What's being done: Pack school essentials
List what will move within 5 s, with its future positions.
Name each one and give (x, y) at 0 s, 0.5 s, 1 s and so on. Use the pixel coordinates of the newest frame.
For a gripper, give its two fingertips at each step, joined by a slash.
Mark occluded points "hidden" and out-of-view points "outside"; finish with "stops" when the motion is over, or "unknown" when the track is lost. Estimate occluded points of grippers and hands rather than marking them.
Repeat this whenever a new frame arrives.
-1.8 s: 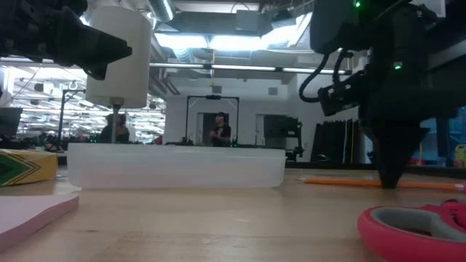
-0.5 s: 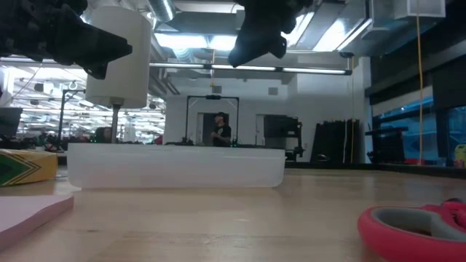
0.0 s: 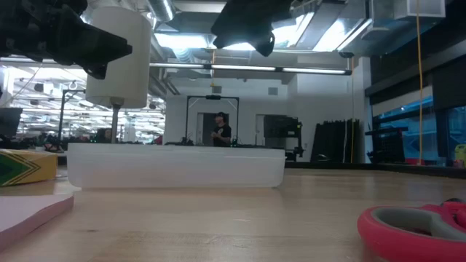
robot's left gripper: (131, 48)/(127, 43) outside outside outside outside outside outside outside outside outside outside
robot's right gripper: (213, 40)/(215, 52) (252, 78)/(252, 86) (317, 83)/(316, 85) (328, 73)/(326, 76) (320, 71)/(320, 74) stops

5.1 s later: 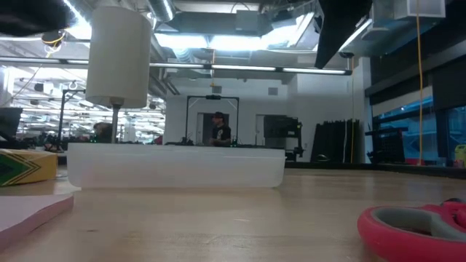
orange pencil with pink eraser: hidden (133, 81) (163, 83) (208, 140) (211, 157) (211, 157) (211, 157) (207, 159) (204, 170) (202, 178) (202, 178)
robot's left gripper: outside (174, 58)/(174, 58) (240, 58)/(240, 58) (250, 59)/(250, 54) (185, 45)/(182, 39) outside outside outside outside outside outside
robot's right gripper: (319, 69)/(318, 72) (359, 68)/(354, 71) (406, 47)/(399, 51) (426, 31)/(418, 37) (408, 20)/(402, 28) (339, 133)/(340, 132) (294, 159)/(297, 162) (269, 142)/(273, 145) (283, 161)/(287, 163) (298, 171)/(300, 172) (311, 124)/(311, 131)

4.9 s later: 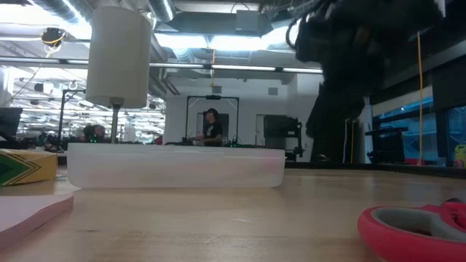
red-handled scissors: (434, 232) (434, 232) (434, 232) (434, 232) (434, 232) (434, 232) (434, 232) (432, 232) (412, 233) (368, 229) (308, 165)
robot's right gripper: (308, 138)/(308, 143) (352, 93)/(345, 106) (400, 82)/(384, 98) (427, 76)/(404, 96) (417, 63)/(383, 98) outside/(395, 116) outside/(419, 227) outside/(407, 258) outside outside/(372, 259) (378, 242)/(349, 228)

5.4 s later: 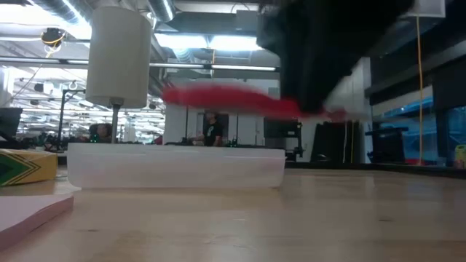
orange pencil with pink eraser: (202, 178) (202, 178) (202, 178) (202, 178) (199, 180) (198, 180) (198, 180) (198, 180) (211, 180) (235, 180) (242, 180)
red-handled scissors: (257, 103) (173, 60) (167, 85) (161, 110) (158, 172) (156, 178) (156, 178) (156, 178) (172, 178) (201, 177) (207, 177)
translucent plastic pencil box: (176, 167) (176, 167) (176, 167) (176, 167) (176, 167) (176, 167) (176, 167) (176, 167) (191, 167) (218, 167) (226, 167)
robot's left gripper: outside outside outside outside outside outside outside (37, 98)/(31, 98) (96, 149)/(95, 150) (145, 153)/(145, 153) (174, 147)/(174, 147)
robot's right gripper: (307, 132)/(291, 133) (193, 77)/(192, 84) (166, 81)/(168, 88) (167, 114)/(170, 119) (181, 110)/(185, 122) (316, 114)/(302, 124) (384, 68)/(351, 86) (394, 54)/(370, 75) (446, 78)/(412, 100) (457, 69)/(418, 93) (454, 51)/(413, 81)

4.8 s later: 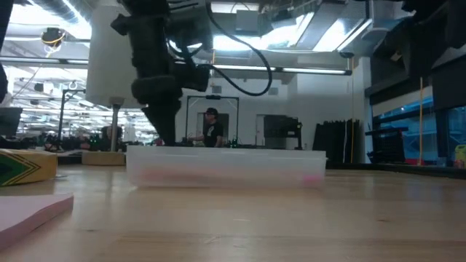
orange pencil with pink eraser: (242, 180) (242, 180) (241, 180) (241, 179) (244, 177) (245, 177) (246, 177) (248, 175) stops
red-handled scissors: (207, 177) (207, 177) (207, 177) (210, 176) (219, 174) (221, 174) (222, 174) (226, 172) stops
translucent plastic pencil box: (226, 167) (226, 167) (226, 167) (228, 166) (234, 165) (236, 165) (237, 165) (240, 164) stops
green and yellow crayon box: (19, 167) (19, 167) (19, 167) (19, 167) (19, 167) (19, 167) (19, 167) (19, 167) (19, 167) (19, 167) (39, 169)
robot's left gripper: (174, 149)/(174, 149) (177, 105)/(177, 105) (164, 120)/(164, 120) (163, 179)/(163, 179) (217, 165)/(217, 165) (252, 149)/(252, 149) (274, 180)/(274, 180) (289, 158)/(289, 158) (300, 108)/(300, 108) (79, 47)/(79, 47) outside
robot's right gripper: (457, 56)/(416, 84) (455, 53)/(414, 82) (456, 53)/(414, 82) (448, 56)/(408, 83) (447, 56)/(408, 83) (446, 55)/(408, 83) (417, 45)/(387, 74) (417, 45)/(387, 74) (415, 42)/(388, 73) (346, 37)/(331, 70) (337, 81)/(326, 105)

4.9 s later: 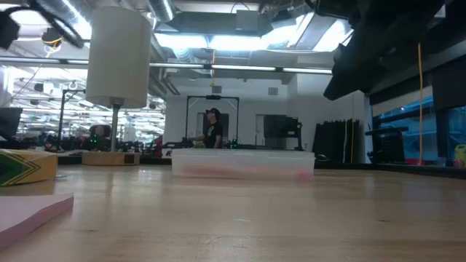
green and yellow crayon box: (19, 167) (121, 176) (183, 182) (183, 182) (200, 182) (211, 181) (211, 181) (232, 175) (245, 171) stops
pink sticky note pad: (19, 216) (19, 216) (19, 216) (21, 221) (69, 227) (100, 230) (133, 232) (236, 207) (299, 191) stops
robot's left gripper: outside (79, 168)/(79, 168) outside outside (135, 191)/(135, 191) (44, 175)/(44, 175) (90, 247)/(90, 247) (264, 201)/(264, 201) (278, 111)/(278, 111) outside outside
robot's right gripper: (337, 81)/(326, 105) (337, 80)/(328, 106) (352, 76)/(338, 105) (353, 77)/(338, 105) (354, 79)/(339, 107) (359, 76)/(342, 105) (360, 76)/(343, 105) (367, 77)/(348, 107) (379, 119)/(361, 133) (331, 169)/(314, 168) (304, 174)/(287, 168)

